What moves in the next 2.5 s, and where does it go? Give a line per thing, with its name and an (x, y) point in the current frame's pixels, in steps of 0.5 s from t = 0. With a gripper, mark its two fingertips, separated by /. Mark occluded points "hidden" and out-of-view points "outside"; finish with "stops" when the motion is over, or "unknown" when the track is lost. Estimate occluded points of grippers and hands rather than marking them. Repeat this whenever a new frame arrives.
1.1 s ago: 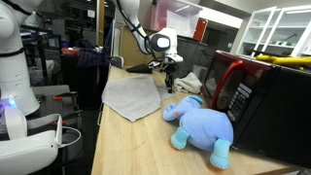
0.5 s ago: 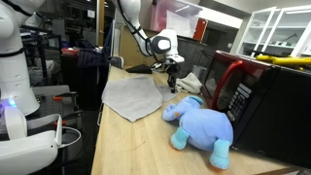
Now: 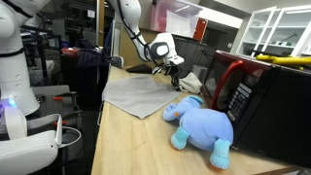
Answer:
gripper: (179, 90)/(179, 90) (186, 94)/(186, 94) (190, 84)/(191, 81) (179, 64)/(180, 60) (168, 56)/(166, 52) (170, 35)/(165, 32)

